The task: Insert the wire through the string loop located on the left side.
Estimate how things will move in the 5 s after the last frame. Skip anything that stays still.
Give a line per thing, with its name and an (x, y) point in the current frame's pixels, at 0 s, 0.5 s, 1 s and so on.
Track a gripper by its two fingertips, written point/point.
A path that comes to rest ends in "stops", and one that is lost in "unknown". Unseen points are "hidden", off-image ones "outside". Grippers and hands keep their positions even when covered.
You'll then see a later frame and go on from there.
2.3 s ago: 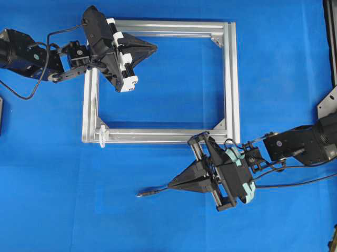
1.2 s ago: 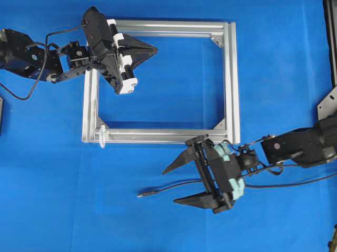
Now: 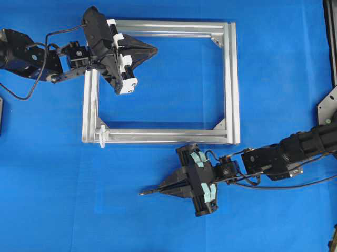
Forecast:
black wire with plug: (239, 184) (239, 183) (240, 183) (240, 183) (240, 183) (240, 170) (241, 153) (232, 155) (222, 161) stops
robot's right gripper: (160, 194)/(160, 192) (163, 195)/(162, 193) (165, 195)/(165, 193) (166, 195)/(165, 193) (166, 195)/(165, 193) (165, 174)/(165, 172) (163, 136)/(163, 135) (151, 137)/(151, 136) (130, 137)/(130, 135) (128, 137)/(128, 136) (127, 137)/(127, 135)

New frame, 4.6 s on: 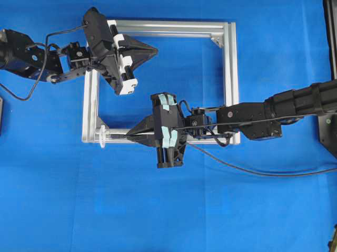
black wire with plug: (221, 161) (220, 161) (220, 161) (220, 161) (220, 161) (215, 161) (210, 160) stops
robot's left gripper: (156, 52)/(157, 54) (156, 52)/(157, 54) (156, 52)/(157, 54) (156, 51)/(157, 53) (156, 51)/(157, 53) (156, 51)/(157, 54) (156, 52)/(157, 54) (146, 54)/(147, 56) (92, 58)/(92, 60) (70, 61)/(71, 63) (72, 118)/(72, 121)
robot's right gripper: (128, 137)/(128, 135) (127, 137)/(127, 136) (127, 137)/(127, 136) (127, 137)/(127, 136) (127, 137)/(127, 135) (116, 138)/(116, 136) (101, 136)/(101, 135) stops

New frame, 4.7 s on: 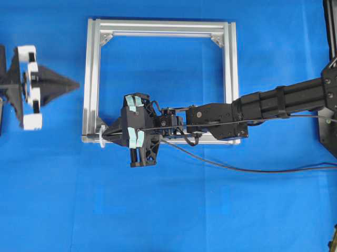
black wire with plug: (207, 161) (207, 161) (207, 161) (207, 161) (207, 161) (207, 161) (207, 162) (207, 162) (207, 162) (207, 162) (199, 159)
robot's left gripper: (74, 86)/(75, 88) (71, 124)/(71, 126) (71, 125)/(70, 129) (74, 110)/(66, 148) (87, 116)/(81, 152) (97, 120)/(91, 154) (97, 120)/(92, 154) (93, 135)/(92, 139) (93, 134)/(92, 139) (93, 134)/(92, 138) (79, 132)/(78, 137)
robot's right gripper: (103, 137)/(103, 135) (103, 136)/(103, 135) (103, 137)/(103, 135) (103, 136)/(103, 135) (103, 137)/(103, 135) (102, 136)/(103, 135) (103, 137)/(103, 135) (103, 136)/(103, 135) (103, 136)/(103, 135) (106, 151)/(107, 121) (116, 151)/(117, 119)

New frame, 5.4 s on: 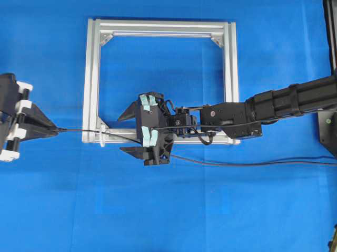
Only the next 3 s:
black wire with plug: (188, 160) (185, 158) (187, 163) (196, 160) stops
robot's left gripper: (54, 129)/(53, 134) (48, 129)/(47, 134) (51, 128)/(50, 133) (54, 115)/(48, 147) (59, 113)/(52, 145) (69, 111)/(61, 145) (71, 110)/(64, 143)
robot's right gripper: (116, 151)/(118, 120) (116, 152)/(117, 121) (116, 153)/(117, 121) (116, 153)/(117, 122) (113, 147)/(113, 111) (116, 139)/(117, 99) (118, 139)/(119, 100)

